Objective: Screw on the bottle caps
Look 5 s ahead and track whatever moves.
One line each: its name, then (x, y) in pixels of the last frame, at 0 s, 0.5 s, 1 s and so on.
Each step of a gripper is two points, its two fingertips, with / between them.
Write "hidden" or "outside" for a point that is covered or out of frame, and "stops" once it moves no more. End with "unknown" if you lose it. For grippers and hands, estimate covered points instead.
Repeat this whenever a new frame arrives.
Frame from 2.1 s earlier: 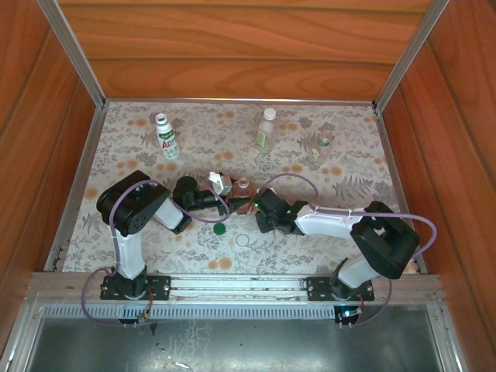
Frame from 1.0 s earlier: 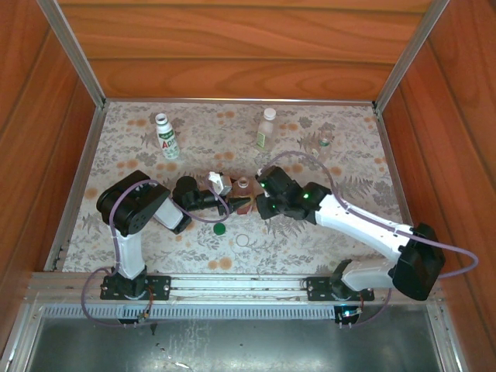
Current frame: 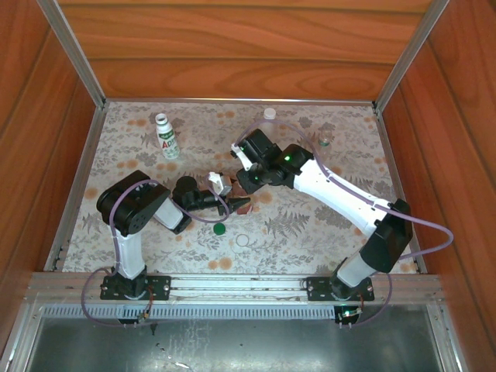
robot's right gripper: (241, 182)/(248, 177) (240, 184)/(247, 179) (239, 184)/(246, 179) (237, 185)/(252, 174) (243, 177)/(249, 174) (243, 177)/(245, 176) (246, 186)/(247, 186) (245, 175)/(250, 173) (244, 180)/(247, 179) (246, 190)/(249, 189) (242, 174)/(245, 173)

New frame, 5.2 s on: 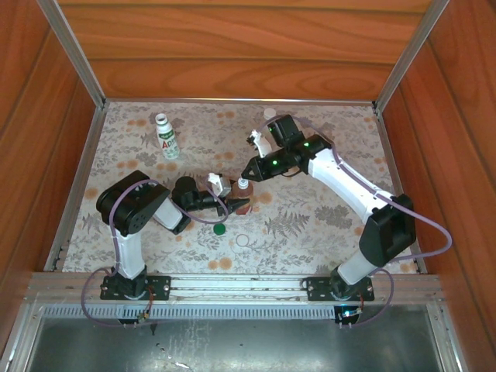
amber tea bottle: (243, 198) (243, 199) (243, 200) (242, 201) (241, 201) (240, 193) (236, 163) (229, 158) (219, 168) stops
white bottle cap: (243, 183) (243, 184) (243, 185) (242, 186) (241, 187) (241, 179) (241, 154) (240, 157) (238, 177) hidden hidden
robot's left gripper: (246, 186)/(249, 200) (245, 187)/(249, 201) (245, 186)/(248, 202) (247, 188)/(248, 206) (246, 190)/(247, 208) (244, 186)/(246, 204) (236, 141)/(247, 154) (229, 155)/(237, 169) (230, 166)/(234, 182) (231, 169)/(235, 185) (232, 164)/(236, 180)
robot's right gripper: (242, 177)/(244, 176) (246, 197)/(247, 197) (254, 202)/(262, 179) (248, 194)/(248, 174) (241, 193)/(240, 181) (240, 189)/(240, 180) (240, 143)/(247, 139) (244, 162)/(256, 146) (245, 191)/(244, 172) (243, 187)/(241, 177) (241, 182)/(244, 173)

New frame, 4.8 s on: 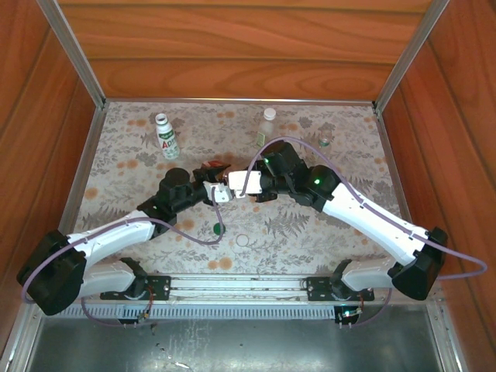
white bottle cap: hidden (239, 172) hidden hidden hidden hidden hidden hidden (239, 183) hidden hidden
robot's right gripper: (242, 185)/(242, 175) (237, 177)/(244, 174) (244, 186)/(255, 170) (245, 195)/(242, 177) (241, 182)/(241, 180) (243, 193)/(243, 173) (242, 193)/(241, 181) (240, 188)/(242, 179) (233, 187)/(245, 181) (248, 196)/(250, 177) (241, 191)/(242, 177)

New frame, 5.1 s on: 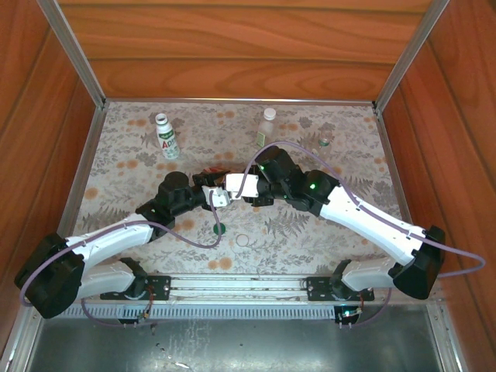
robot's right gripper: (240, 191)/(240, 177) (239, 187)/(241, 178) (235, 182)/(244, 181) (244, 194)/(248, 175) (243, 190)/(242, 179) (241, 186)/(244, 178) (236, 183)/(246, 181) (249, 194)/(252, 173) (242, 188)/(241, 178) (237, 184)/(242, 177) (235, 183)/(247, 178)

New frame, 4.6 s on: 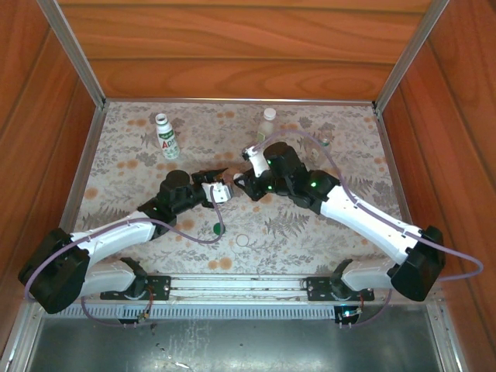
amber tea bottle: (220, 175) (221, 178) (220, 179) (220, 179) (220, 179) (220, 180) (227, 183) (233, 186) (235, 183) (241, 167) (236, 155)
white bottle cap: (238, 179) (239, 184) hidden hidden hidden (237, 184) (237, 181) (237, 178) (239, 172) (240, 150) (235, 138)
robot's left gripper: (229, 170)/(234, 186) (230, 173)/(234, 188) (230, 174)/(234, 190) (229, 175)/(233, 191) (227, 174)/(232, 190) (228, 174)/(232, 190) (227, 173)/(233, 189) (236, 177)/(239, 195) (233, 167)/(240, 197) (205, 167)/(225, 188) (196, 168)/(219, 185)
robot's right gripper: (234, 182)/(241, 178) (238, 182)/(252, 170) (245, 194)/(245, 172) (242, 190)/(241, 181) (237, 189)/(240, 181) (235, 185)/(242, 185) (239, 186)/(253, 169) (232, 184)/(240, 170) (238, 180)/(243, 172) (233, 144)/(240, 140) (223, 119)/(230, 116)

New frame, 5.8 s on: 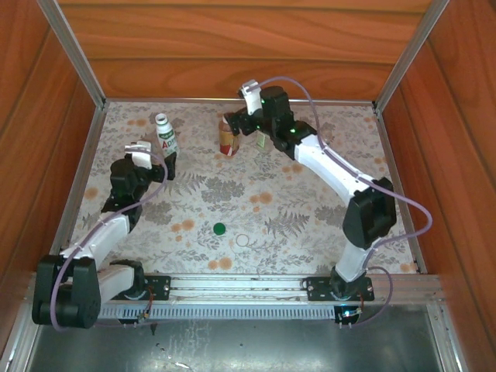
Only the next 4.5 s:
white AD drink bottle: (167, 137) (167, 137) (168, 138) (169, 139) (192, 154) (204, 165) (206, 170) (209, 173) (213, 177) (208, 176)
green bottle cap: (219, 229) (219, 229) (219, 229) (219, 229) (219, 229) (219, 229) (224, 222) (230, 212) (231, 210) hidden
robot's left gripper: (149, 148)/(176, 153) (143, 130)/(170, 135) (152, 122)/(176, 127) (162, 125)/(175, 128) (189, 136)/(199, 144) (206, 155)/(214, 165) (206, 156)/(214, 165) (213, 161)/(220, 171) (213, 165)/(220, 175) (208, 164)/(216, 174)
robot's right gripper: (225, 116)/(250, 103) (239, 141)/(262, 125) (237, 145)/(259, 130) (239, 158)/(261, 144) (235, 183)/(253, 163) (221, 239)/(229, 214) (216, 232)/(222, 216) (239, 214)/(248, 206) (239, 221)/(254, 207) (226, 213)/(234, 204)

